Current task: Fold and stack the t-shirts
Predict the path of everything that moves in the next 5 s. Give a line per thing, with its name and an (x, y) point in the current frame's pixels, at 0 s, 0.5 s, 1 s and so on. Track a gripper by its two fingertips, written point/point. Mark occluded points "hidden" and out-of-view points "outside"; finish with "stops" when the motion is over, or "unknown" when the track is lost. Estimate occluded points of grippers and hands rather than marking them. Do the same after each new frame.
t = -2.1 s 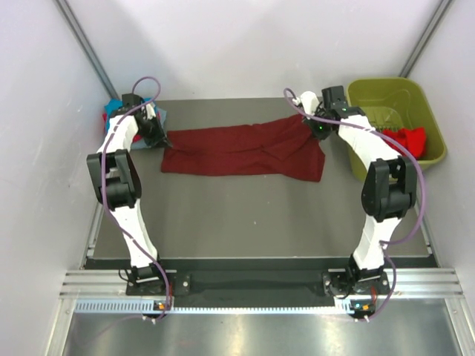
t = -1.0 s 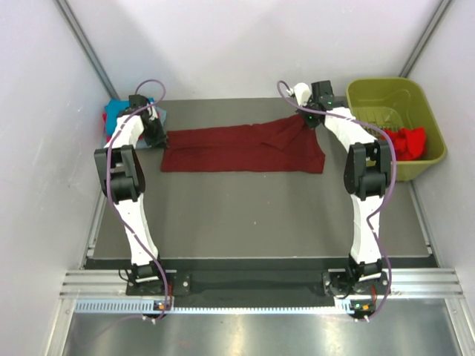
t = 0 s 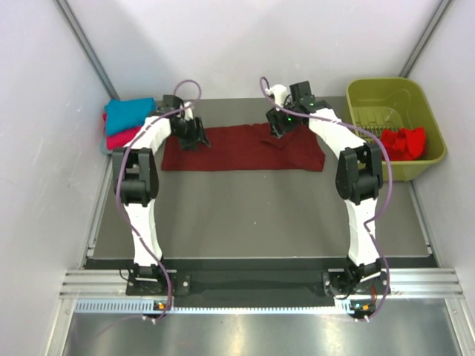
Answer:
robot's left gripper: (198, 150)/(209, 146) (200, 160)/(210, 155) (200, 160)/(209, 155) (199, 162)/(209, 157) (198, 162)/(208, 158) (187, 163)/(197, 158) (183, 164)/(193, 160) (169, 159)/(180, 155) (168, 147)/(179, 143) (166, 139)/(178, 136) (166, 156)/(177, 153)
robot's right gripper: (272, 134)/(281, 127) (261, 155)/(270, 150) (259, 150)/(269, 144) (256, 124)/(267, 117) (263, 125)/(276, 119) (292, 151)/(304, 153) (292, 156)/(304, 161) (306, 156)/(319, 160) (314, 145)/(328, 149) (308, 138)/(322, 142) (298, 145)/(311, 149)

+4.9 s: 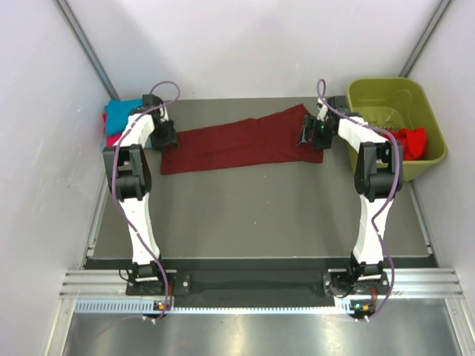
dark red t-shirt: (248, 142) (248, 142) (248, 144) (245, 149) (244, 154) (244, 154) (244, 154) (244, 154) (245, 157) (251, 162) (256, 165)
robot's left gripper: (166, 151)/(177, 148) (168, 162)/(173, 161) (174, 174)/(174, 174) (186, 191)/(186, 191) (182, 202)/(190, 202) (175, 179)/(187, 180) (172, 174)/(184, 174) (178, 179)/(182, 179) (184, 186)/(184, 186) (207, 207)/(207, 207) (221, 219)/(221, 219)
robot's right gripper: (298, 145)/(311, 149) (302, 147)/(311, 149) (306, 144)/(306, 144) (303, 129)/(303, 129) (298, 118)/(301, 119) (298, 102)/(312, 106) (294, 133)/(307, 140) (292, 130)/(304, 136) (298, 131)/(298, 131) (292, 120)/(293, 120) (286, 116)/(286, 116)

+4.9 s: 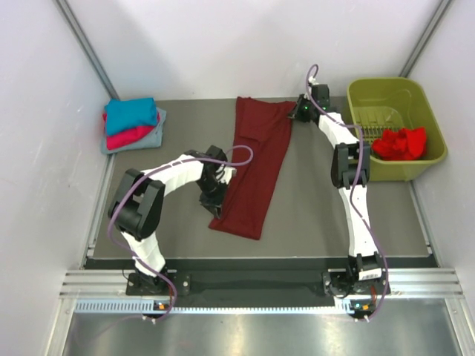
robot's left gripper: (219, 218)/(219, 218) (223, 219)/(225, 220) (214, 198)/(226, 203) (208, 211)/(219, 212) (210, 226)/(220, 225) (213, 227)/(223, 226) (213, 225)/(223, 224) (215, 223)/(225, 222) (217, 227)/(227, 227) (222, 229)/(225, 229) (226, 226)/(226, 226)
robot's right gripper: (288, 117)/(288, 117) (280, 111)/(287, 114) (291, 138)/(303, 145) (273, 206)/(284, 213) (262, 228)/(273, 232) (262, 229)/(264, 230) (272, 230)/(272, 230) (275, 225)/(282, 226) (269, 223)/(280, 226) (267, 224)/(270, 225) (271, 221)/(271, 221)

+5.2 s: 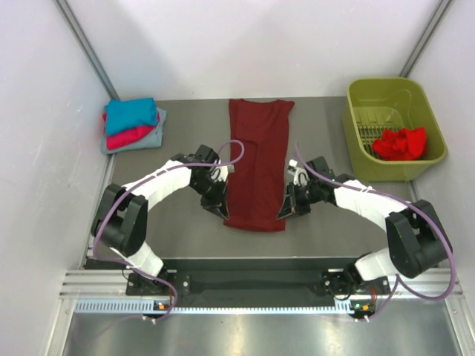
dark red t-shirt: (258, 165) (260, 158) (259, 155) (259, 148) (259, 142) (258, 139) stops
robot's left gripper: (228, 218)/(228, 218) (235, 196)/(235, 196) (234, 196)/(234, 196) (237, 180)/(237, 180) (234, 156)/(234, 156) (234, 142)/(234, 142) (222, 136)/(232, 137) (227, 154)/(236, 154) (232, 161)/(241, 161) (225, 160)/(235, 159) (227, 168)/(237, 167)
robot's right gripper: (279, 217)/(279, 217) (281, 199)/(281, 199) (280, 194)/(280, 194) (285, 180)/(285, 180) (279, 154)/(279, 154) (275, 138)/(275, 138) (273, 138)/(284, 139) (258, 156)/(268, 157) (257, 130)/(267, 131) (273, 149)/(284, 151) (277, 163)/(287, 167)

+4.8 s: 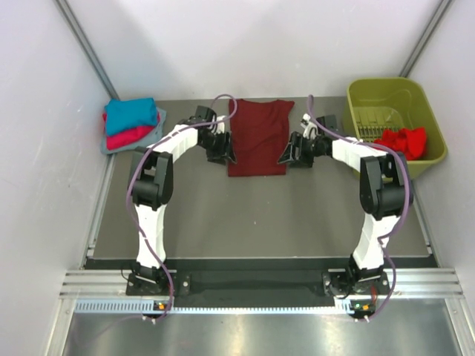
dark red t-shirt: (258, 137) (258, 137) (260, 140) (260, 146) (259, 149) (260, 144) (260, 138) (260, 136) stops
robot's left gripper: (226, 164)/(236, 162) (230, 169)/(239, 167) (236, 173)/(236, 173) (232, 174)/(232, 174) (231, 170)/(231, 170) (238, 140)/(238, 140) (239, 128)/(239, 128) (232, 119)/(241, 120) (223, 114)/(236, 114) (223, 141)/(236, 137) (225, 138)/(239, 133)
robot's right gripper: (279, 162)/(289, 166) (277, 166)/(286, 170) (281, 176)/(281, 176) (284, 179)/(284, 179) (286, 174)/(286, 174) (288, 139)/(288, 139) (285, 126)/(285, 126) (281, 120)/(287, 122) (278, 111)/(288, 114) (261, 122)/(270, 125) (259, 118)/(269, 122)

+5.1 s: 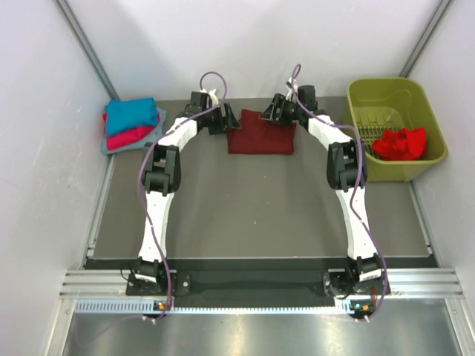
dark red t-shirt: (261, 133) (262, 133) (263, 134) (254, 136) (217, 125) (170, 117) (151, 98) (134, 93) (133, 97) (131, 103) (129, 107)
robot's left gripper: (227, 132)/(240, 127) (240, 131)/(249, 128) (250, 134)/(250, 134) (237, 134)/(238, 134) (204, 117)/(206, 117) (164, 109)/(166, 109) (147, 89)/(149, 89) (120, 87)/(123, 86) (121, 84)/(124, 84) (111, 95)/(114, 95) (106, 104)/(109, 104)
robot's right gripper: (259, 118)/(269, 121) (259, 122)/(268, 125) (254, 126)/(264, 129) (264, 115)/(274, 118) (285, 103)/(296, 106) (284, 111)/(296, 114) (285, 112)/(296, 115) (280, 115)/(292, 117) (280, 118)/(291, 120) stops

